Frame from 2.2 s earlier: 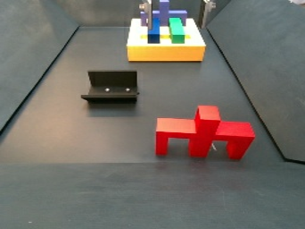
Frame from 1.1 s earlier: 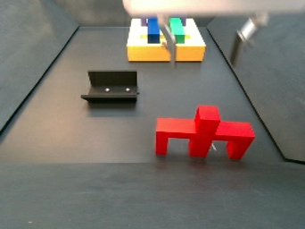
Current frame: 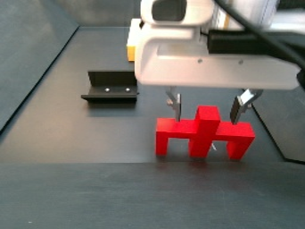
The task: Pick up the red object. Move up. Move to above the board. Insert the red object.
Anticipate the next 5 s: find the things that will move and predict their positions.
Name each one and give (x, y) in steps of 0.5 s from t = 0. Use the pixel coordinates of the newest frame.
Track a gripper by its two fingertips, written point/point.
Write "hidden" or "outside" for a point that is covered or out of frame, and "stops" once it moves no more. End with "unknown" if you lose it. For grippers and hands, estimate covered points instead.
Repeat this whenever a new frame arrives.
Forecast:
red three-legged block: (204, 132) (204, 132) (208, 129) (209, 130) (212, 119) (215, 109) (241, 37) (224, 1) hidden hidden hidden
gripper: (178, 115)/(230, 118) (179, 122)/(230, 124) (195, 119)/(218, 120) (195, 120)/(218, 121) (195, 119)/(217, 119) (200, 99)/(225, 100) (223, 14)/(259, 15) outside outside outside outside

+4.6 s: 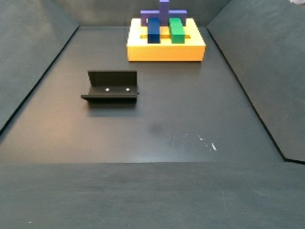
red three-legged block: hidden hidden hidden (166, 1) (167, 7) (164, 10) (164, 12) (165, 12) (165, 14) (164, 19) (164, 21)
gripper: outside outside outside outside outside outside (156, 0)/outside outside (157, 4)/(170, 3) (157, 8)/(169, 8) (157, 10)/(170, 10)

